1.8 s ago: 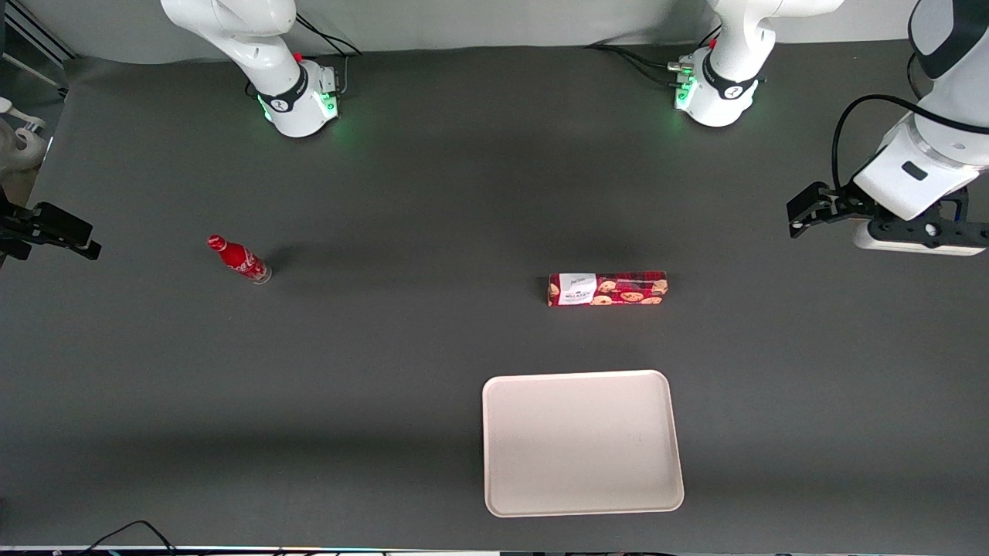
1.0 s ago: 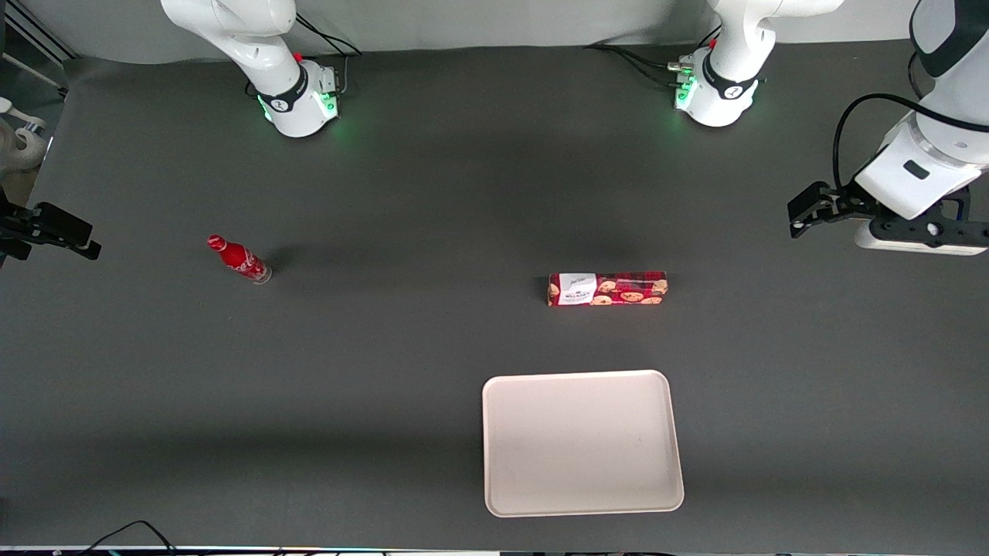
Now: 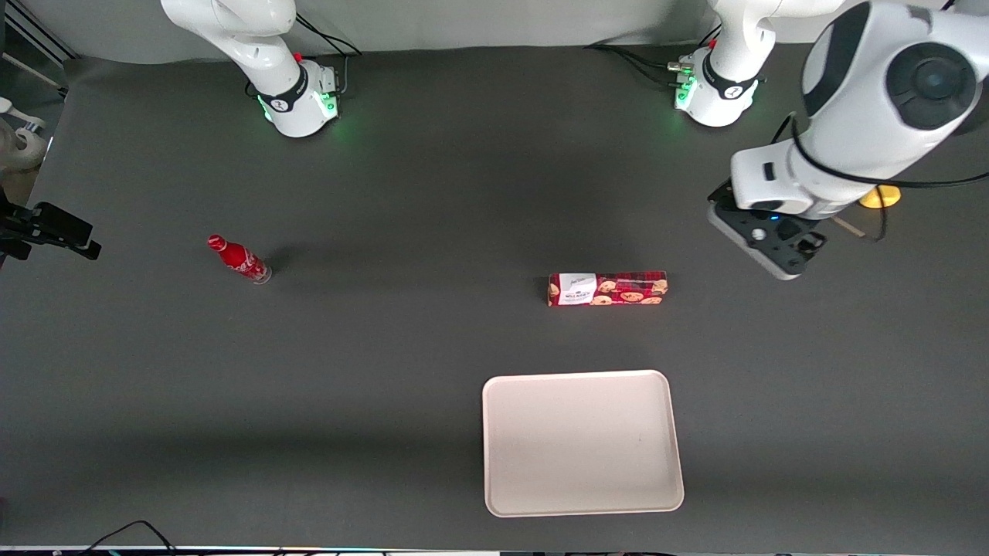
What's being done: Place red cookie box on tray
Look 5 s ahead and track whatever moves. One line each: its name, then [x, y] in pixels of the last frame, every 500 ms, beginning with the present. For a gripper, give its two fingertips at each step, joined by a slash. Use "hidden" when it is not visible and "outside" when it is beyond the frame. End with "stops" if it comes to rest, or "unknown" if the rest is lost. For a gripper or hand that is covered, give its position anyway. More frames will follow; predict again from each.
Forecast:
red cookie box: [607, 289] [607, 289] [607, 289] [607, 289] [607, 289] [607, 289] [607, 289] [607, 290] [610, 294] [633, 290] [646, 299]
gripper: [718, 221]/[764, 259] [676, 250]/[696, 298] [635, 255]/[645, 299] [620, 268]/[627, 309] [609, 263]/[613, 304] [601, 262]/[604, 301] [601, 266]/[604, 305] [603, 278]/[604, 303] [603, 292]/[603, 298] [625, 294]/[625, 299] [645, 270]/[647, 276]

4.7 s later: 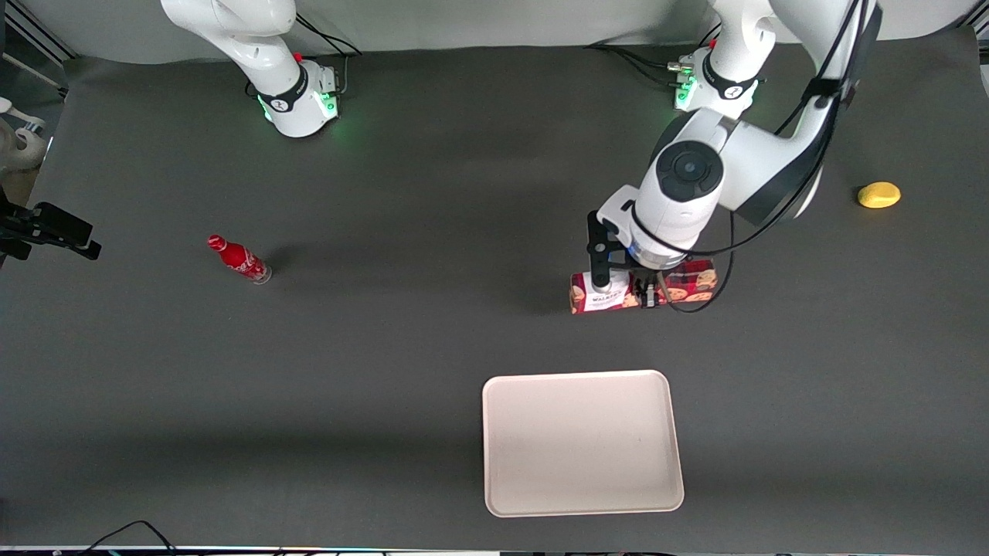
red cookie box: [643, 287] [648, 304] [652, 322] [657, 340] [660, 392] [661, 428] [664, 436] stops
gripper: [635, 287]/[636, 292] [647, 271]/[649, 277] [654, 286]/[659, 289] [648, 340]/[654, 341] [651, 407]/[657, 408] [651, 429]/[656, 429] [655, 438]/[660, 439] [638, 440]/[668, 442] [642, 444]/[689, 448] [688, 400]/[744, 402] [725, 300]/[788, 298]

